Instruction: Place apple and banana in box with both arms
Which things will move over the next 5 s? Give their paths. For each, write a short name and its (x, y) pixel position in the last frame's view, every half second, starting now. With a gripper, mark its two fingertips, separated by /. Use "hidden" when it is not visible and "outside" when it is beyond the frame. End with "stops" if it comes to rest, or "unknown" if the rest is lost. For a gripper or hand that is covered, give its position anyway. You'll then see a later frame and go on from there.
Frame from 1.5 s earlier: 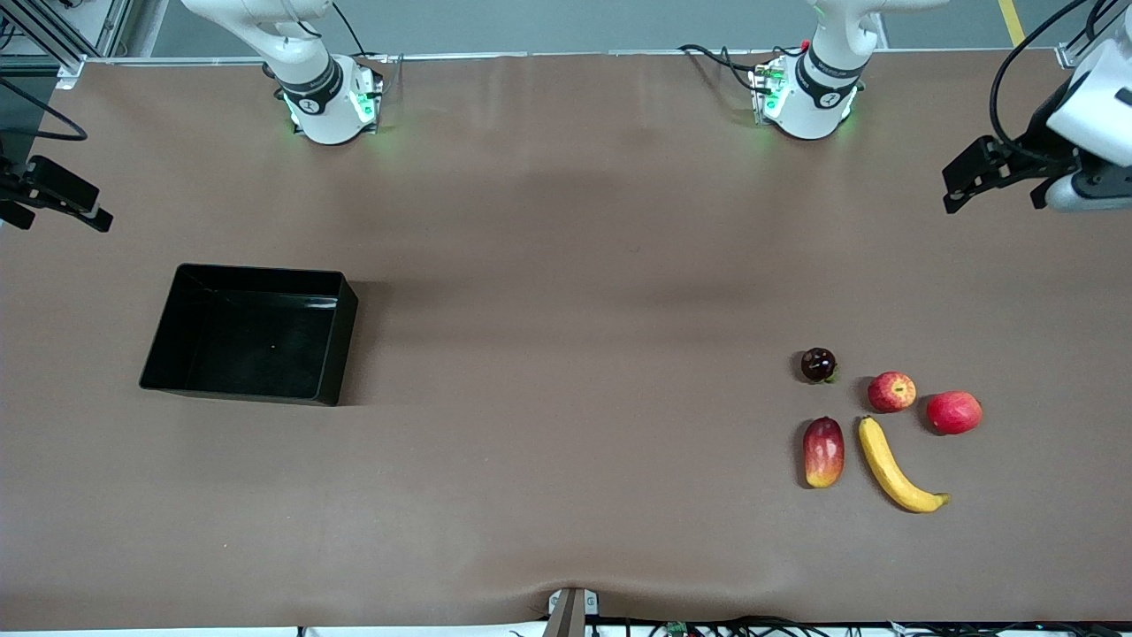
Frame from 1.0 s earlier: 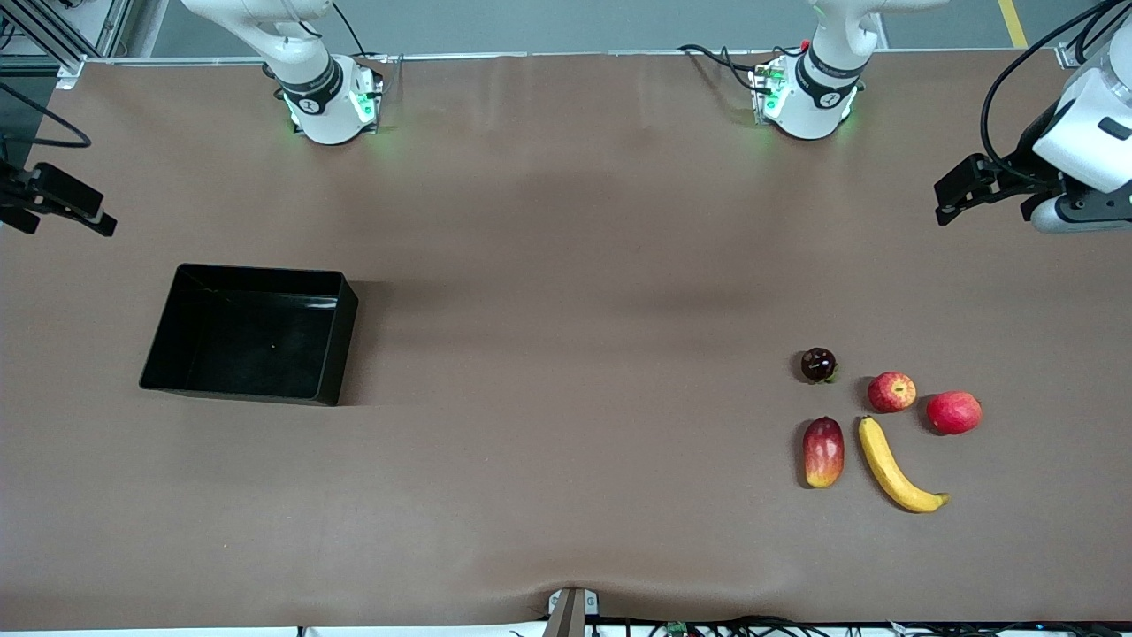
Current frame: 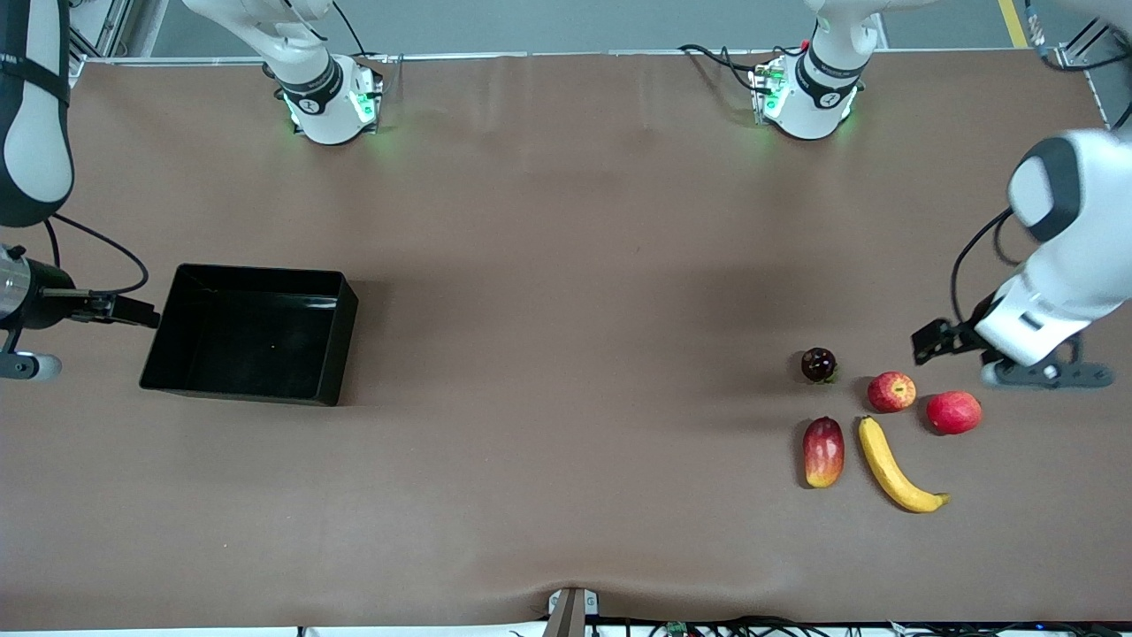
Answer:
black box: (251, 333) (251, 333) (251, 333) (251, 333) (251, 333) (288, 309) (369, 292) (483, 294) (562, 306) (585, 311) (587, 311)
red-yellow apple: (891, 391) (891, 391) (891, 391) (891, 391) (891, 391) (915, 384) (928, 363) (921, 338) (889, 322) hidden hidden
robot's left gripper: (919, 361)/(981, 363) (885, 396)/(937, 397) (880, 398)/(931, 400) (875, 398)/(924, 399) (878, 399)/(912, 399) (894, 398)/(930, 399) (914, 371)/(955, 372) (904, 341)/(947, 342) (887, 328)/(929, 328) (796, 312)/(836, 307) (691, 299)/(728, 293)
robot's right gripper: (90, 315)/(154, 321) (85, 337)/(142, 336) (111, 339)/(158, 342) (135, 343)/(168, 345) (168, 333)/(170, 333) (182, 321)/(184, 320) (275, 314)/(277, 314) (390, 303)/(393, 303) (477, 311)/(479, 311) (504, 316)/(506, 315) (485, 318)/(517, 317)

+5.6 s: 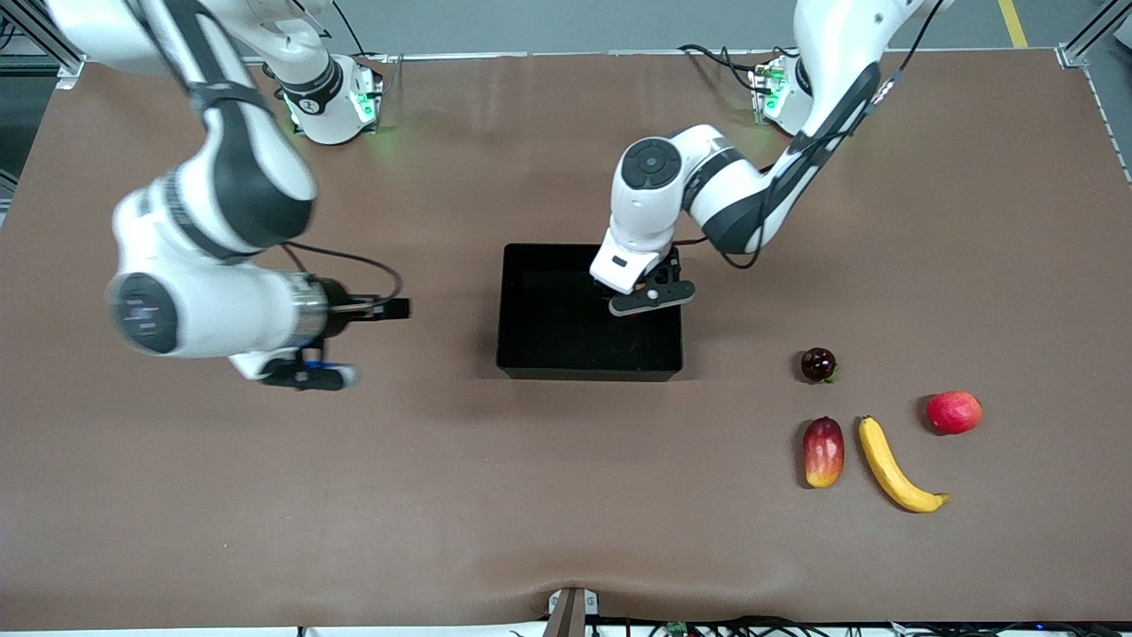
yellow banana: (895, 469) (895, 469) (895, 469) (895, 469) (895, 469) (895, 469) (895, 469) (895, 469) (895, 469) (901, 475) (828, 441)
robot's left gripper: (612, 301)/(646, 295) (606, 304)/(638, 298) (603, 296)/(634, 291) (593, 298)/(638, 289) (632, 324)/(685, 310) (755, 378)/(813, 364) (842, 432)/(898, 416) (864, 467)/(916, 455) (872, 477)/(913, 469) (881, 479)/(903, 474) (870, 472)/(889, 468)
robot's right gripper: (352, 305)/(405, 307) (217, 322)/(275, 320) (94, 320)/(158, 314) (100, 287)/(169, 283) (86, 271)/(161, 264) (72, 254)/(150, 243) (47, 238)/(125, 226) (22, 231)/(99, 221) (5, 226)/(85, 217) stops

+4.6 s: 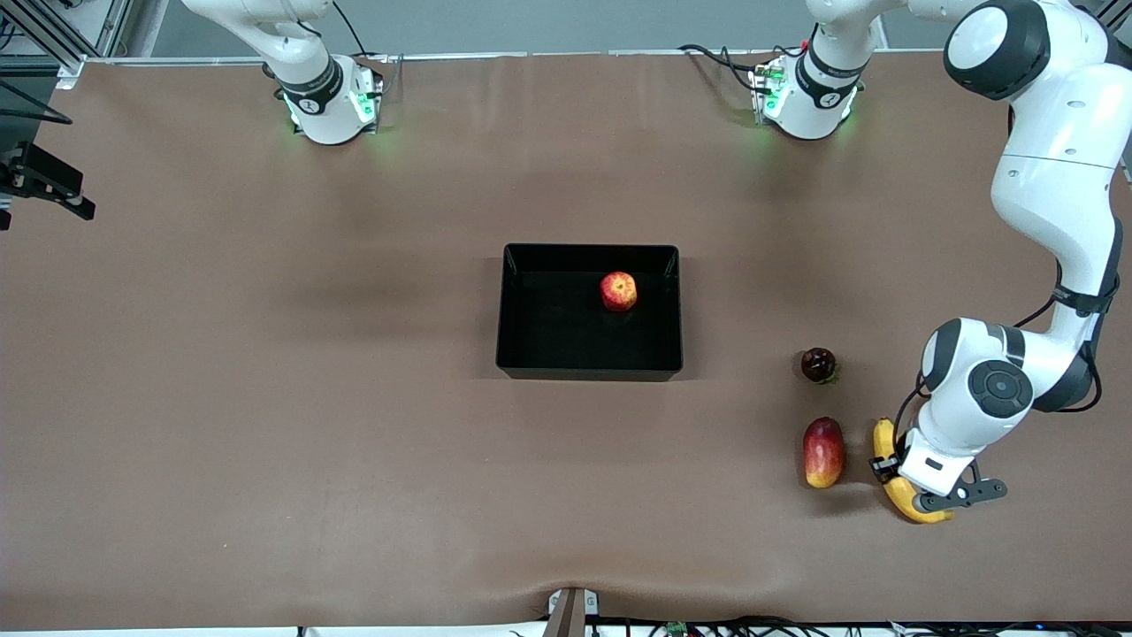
yellow banana: (902, 476) (816, 435) (730, 395) (648, 352) (575, 313) (555, 319) (555, 327) stops
robot's left gripper: (884, 480)/(902, 476) (867, 466)/(887, 463) (759, 406)/(780, 404) (603, 330)/(624, 329) (552, 306)/(570, 304) (533, 307)/(551, 306) (535, 319)/(552, 319) (533, 318)/(550, 318) (538, 325)/(556, 324) (527, 335)/(575, 331) (605, 346)/(665, 333)

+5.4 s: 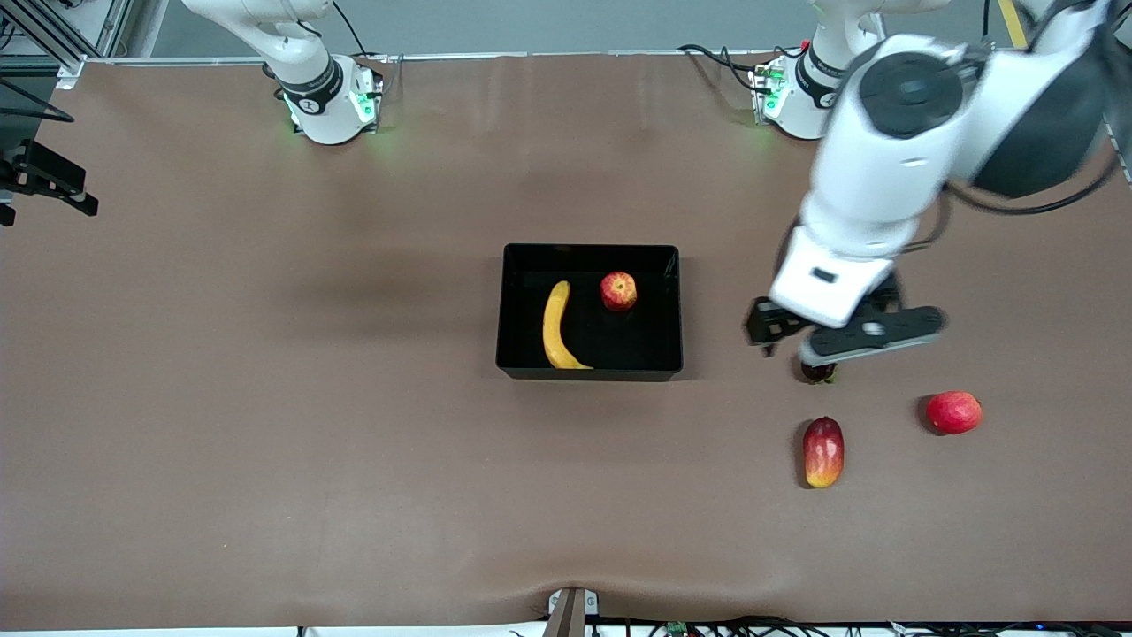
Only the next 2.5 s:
robot's left gripper: (764, 351)/(834, 336) (874, 299)/(955, 292) (942, 220)/(1029, 218) (950, 202)/(1031, 200) stops

